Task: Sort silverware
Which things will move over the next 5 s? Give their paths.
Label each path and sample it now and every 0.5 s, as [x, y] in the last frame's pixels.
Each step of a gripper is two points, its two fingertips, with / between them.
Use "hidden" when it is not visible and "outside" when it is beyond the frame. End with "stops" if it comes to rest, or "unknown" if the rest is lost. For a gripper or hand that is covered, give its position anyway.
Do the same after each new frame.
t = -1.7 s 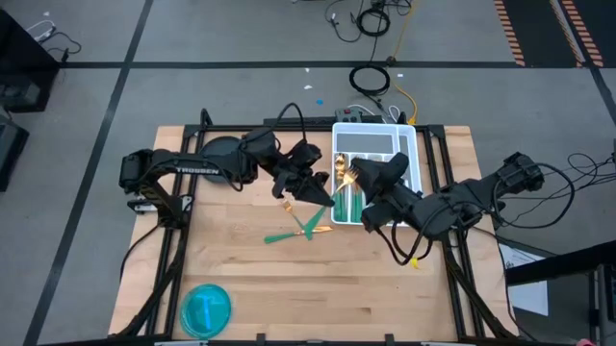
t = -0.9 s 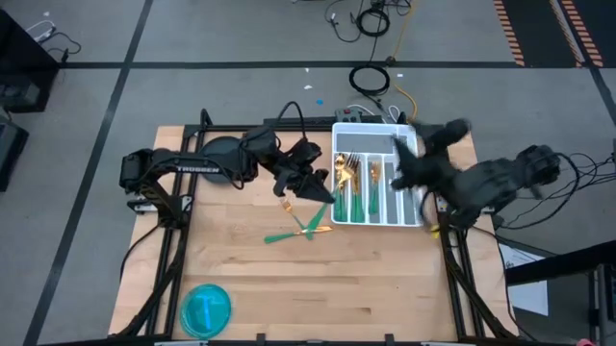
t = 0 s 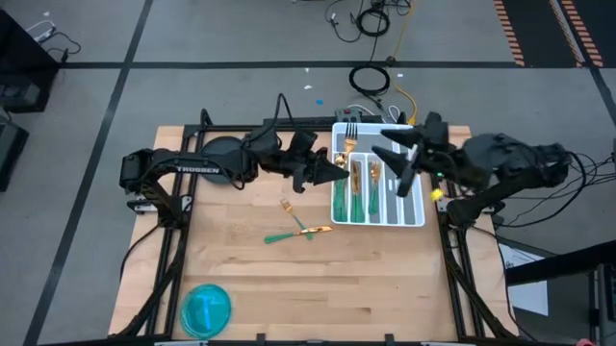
large green-handled gold fork: [345, 166] [345, 169] [345, 171] [346, 174] [346, 173] [346, 172] [346, 167] [379, 154] [394, 163] [387, 176] [381, 177]
robot's left gripper: [349, 175]/[349, 175] [350, 184]/[350, 184] [351, 185]/[350, 185] [351, 185]/[350, 185] [351, 185]/[350, 185] [351, 184]/[350, 185] [351, 188]/[346, 195] [348, 183]/[342, 192] [339, 197]/[329, 203] [331, 189]/[315, 196] [313, 164]/[294, 172]
robot's right gripper: [375, 148]/[383, 133] [359, 143]/[365, 128] [343, 148]/[348, 133] [353, 139]/[356, 130] [353, 137]/[354, 135] [353, 135]/[353, 135] [354, 130]/[354, 130] [386, 103]/[386, 103] [399, 129]/[399, 129] [380, 145]/[380, 145] [381, 143]/[381, 143]

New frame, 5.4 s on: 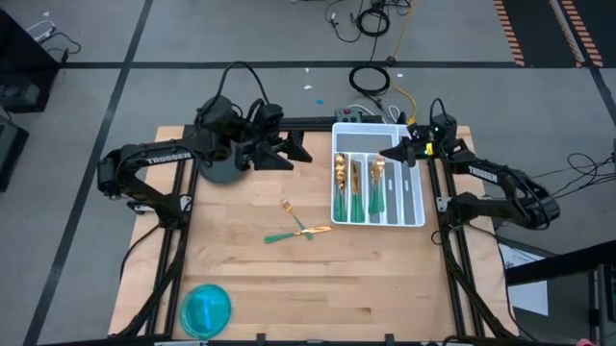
robot's left gripper: [312, 161]/[293, 169] [311, 153]/[294, 160] [311, 155]/[292, 162] [310, 155]/[292, 163] [310, 155]/[292, 163] [311, 156]/[293, 163] [309, 181]/[300, 188] [275, 195]/[278, 211] [283, 213]/[288, 229] [283, 227]/[287, 243] [287, 227]/[289, 236]
robot's right gripper: [379, 151]/[379, 151] [377, 155]/[377, 155] [376, 159]/[376, 159] [375, 160]/[375, 160] [374, 160]/[375, 160] [376, 151]/[377, 150] [385, 138]/[385, 135] [406, 142]/[409, 137] [415, 150]/[418, 144] stops

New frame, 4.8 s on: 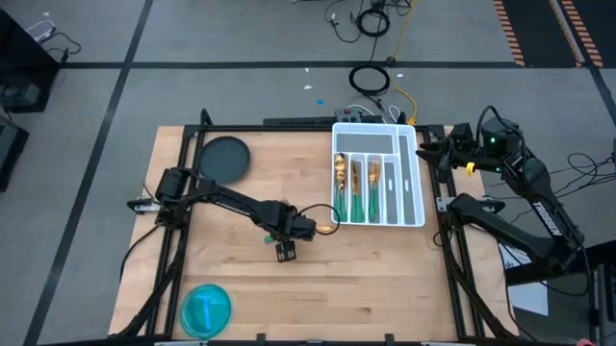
green-handled gold knife: [297, 234] [297, 230] [295, 233] [295, 233] [295, 233] [291, 232] [281, 230] [279, 227] [281, 215] [275, 203] [274, 196]
robot's left gripper: [285, 227]/[288, 242] [290, 229]/[290, 230] [284, 231]/[284, 231] [287, 231]/[288, 236] [288, 221]/[290, 237] [281, 229]/[282, 233] [275, 232]/[275, 233] [267, 230]/[267, 231] [275, 222]/[276, 223] [269, 208]/[270, 208] [265, 211]/[266, 211]

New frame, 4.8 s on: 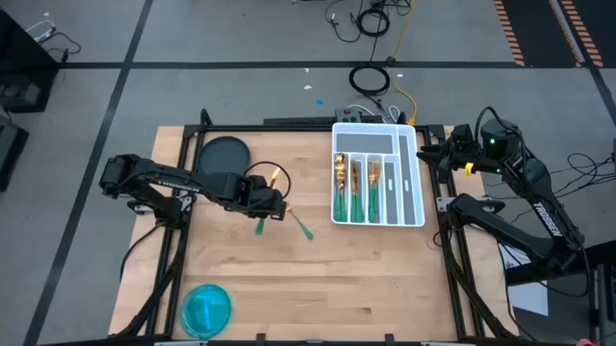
green-handled gold knife: [269, 201] [283, 188] [298, 176] [313, 171] [336, 165] [351, 165] [355, 168] [356, 184] [357, 186] stops
robot's left gripper: [264, 209]/[265, 210] [281, 209]/[282, 209] [298, 189]/[299, 189] [312, 181]/[313, 181] [334, 173]/[335, 173] [356, 171]/[357, 171] [355, 176]/[356, 176] [359, 184]/[360, 184] [359, 187]/[360, 187] [357, 193]/[358, 193] [355, 195]/[360, 195]

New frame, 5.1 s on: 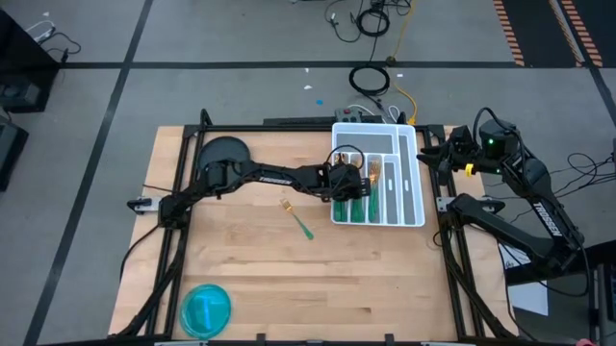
small green-handled gold fork: [297, 219] [297, 219] [297, 219] [297, 219] [297, 219] [297, 219] [297, 219] [298, 219] [303, 213] [310, 204] [321, 195]
robot's left gripper: [355, 196]/[362, 195] [357, 198]/[367, 197] [378, 189]/[386, 192] [328, 198]/[324, 209] [304, 198]/[298, 208] [297, 198]/[290, 207] [297, 209]/[290, 217] [293, 215]/[291, 217] [293, 215]/[293, 215] [293, 213]/[293, 213] [323, 192]/[323, 192]

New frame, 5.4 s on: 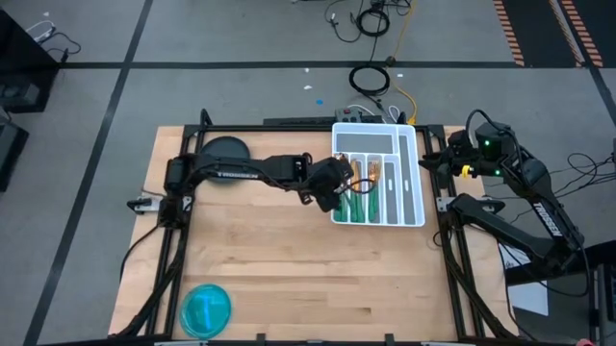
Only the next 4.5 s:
small green-handled gold fork: [336, 190] [363, 180] [368, 188] [373, 195] [373, 195] [374, 193] stops
robot's left gripper: [339, 183]/[339, 183] [362, 171]/[362, 171] [369, 171]/[369, 171] [375, 190]/[375, 190] [376, 193]/[376, 193] [375, 195]/[374, 195] [376, 196]/[374, 196] [390, 177]/[389, 178] [346, 112]/[346, 116] [243, 104]/[243, 108]
robot's right gripper: [417, 162]/[421, 157] [417, 162]/[421, 157] [417, 162]/[421, 157] [417, 162]/[421, 157] [417, 162]/[421, 156] [417, 162]/[421, 157] [417, 162]/[421, 157] [417, 160]/[420, 154] [437, 182]/[435, 173] [503, 214]/[501, 202]

